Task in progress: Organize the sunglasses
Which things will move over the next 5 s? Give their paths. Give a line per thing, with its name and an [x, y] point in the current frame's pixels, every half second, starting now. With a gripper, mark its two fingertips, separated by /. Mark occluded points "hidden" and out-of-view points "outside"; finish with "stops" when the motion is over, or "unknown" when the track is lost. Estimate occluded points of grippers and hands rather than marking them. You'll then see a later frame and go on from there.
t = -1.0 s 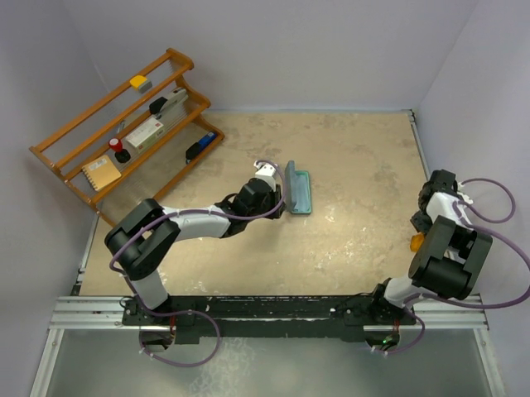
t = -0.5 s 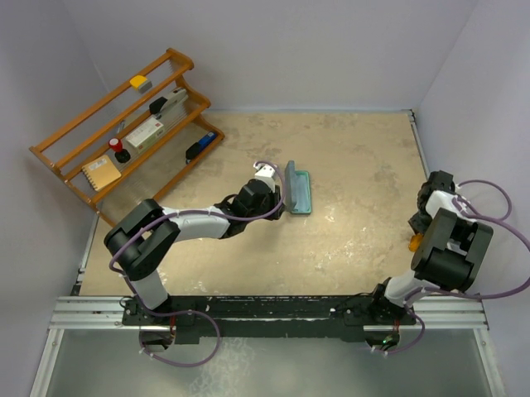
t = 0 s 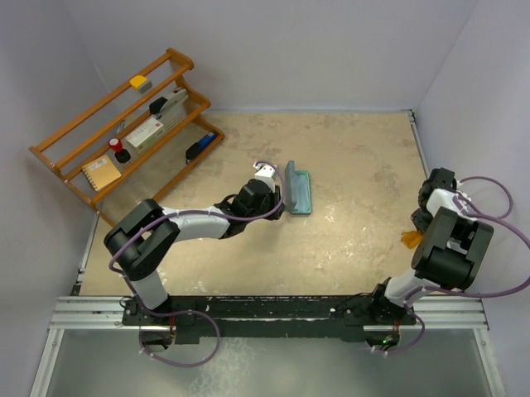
orange sunglasses: [421, 234] [413, 225] [363, 201] [327, 184] [311, 186] [303, 189] stops
robot's left gripper: [281, 207]/[285, 208] [280, 207]/[284, 208] [278, 206]/[282, 207] [274, 206]/[278, 207] [273, 204]/[277, 205] [273, 204]/[277, 205] [273, 204]/[277, 205] [273, 204]/[277, 205] [273, 204]/[277, 205] [271, 205]/[276, 206] [271, 199]/[276, 200]
robot's right gripper: [423, 233]/[423, 233] [415, 224]/[415, 224] [367, 197]/[367, 197] [330, 184]/[330, 184] [307, 187]/[307, 187] [305, 189]/[305, 189] [304, 191]/[304, 191] [303, 191]/[304, 191] [301, 187]/[307, 188] [308, 188]/[312, 189] [319, 194]/[325, 195]

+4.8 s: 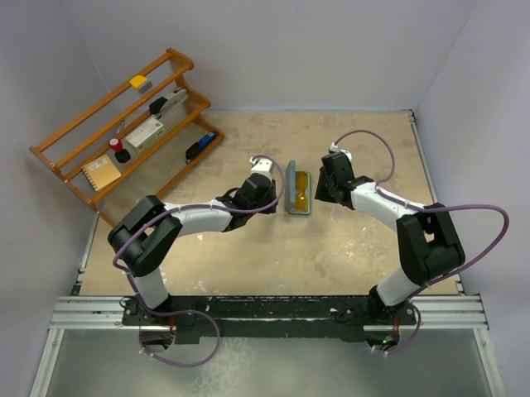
robot's left gripper: [271, 201]/[276, 201] [276, 187]/[282, 188] [280, 182]/[286, 182] [281, 186]/[287, 187] [283, 186]/[289, 187] [288, 185]/[292, 186] [295, 184]/[298, 185] [304, 198]/[307, 198] [298, 192]/[302, 193] [276, 185]/[285, 187] [257, 182]/[282, 186]
robot's right gripper: [317, 194]/[322, 195] [320, 195]/[323, 196] [315, 194]/[316, 195] [311, 193]/[311, 193] [310, 193]/[311, 193] [310, 192]/[310, 193] [310, 192]/[310, 192] [309, 192]/[309, 192] [310, 193]/[311, 193] [317, 189]/[319, 189] [311, 188]/[326, 191]

